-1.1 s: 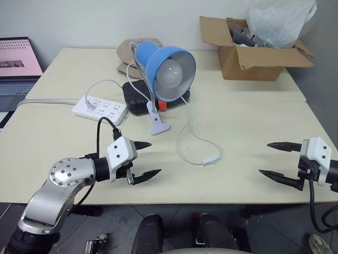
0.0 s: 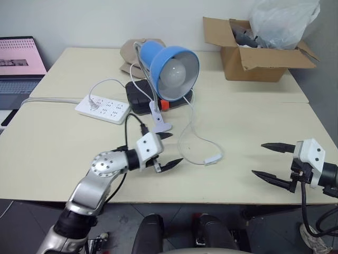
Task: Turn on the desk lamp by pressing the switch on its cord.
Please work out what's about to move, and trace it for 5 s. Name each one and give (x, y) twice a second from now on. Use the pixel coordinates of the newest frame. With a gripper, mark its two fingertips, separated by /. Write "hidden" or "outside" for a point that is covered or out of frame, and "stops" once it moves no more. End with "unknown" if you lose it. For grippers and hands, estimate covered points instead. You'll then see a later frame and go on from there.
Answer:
white inline cord switch: (212, 160) (212, 160) (212, 160) (212, 160) (199, 149) (190, 151) (186, 154) (187, 155) (188, 154) (189, 153) (188, 149)
left gripper: (173, 134)/(183, 158) (203, 151)/(210, 176) (204, 154)/(210, 172) (205, 159)/(208, 165) (192, 148)/(195, 153) (182, 150)/(186, 156) (178, 154)/(181, 160) (179, 154)/(182, 160) (181, 153)/(183, 159) (181, 152)/(184, 158) (182, 146)/(185, 156)
right gripper: (261, 145)/(251, 170) (264, 152)/(253, 176) (264, 153)/(253, 177) (264, 153)/(252, 178) (245, 140)/(235, 166) (213, 140)/(206, 165) (189, 140)/(186, 165) (189, 146)/(188, 161) (189, 149)/(189, 158) (187, 139)/(186, 159) (203, 142)/(200, 165)

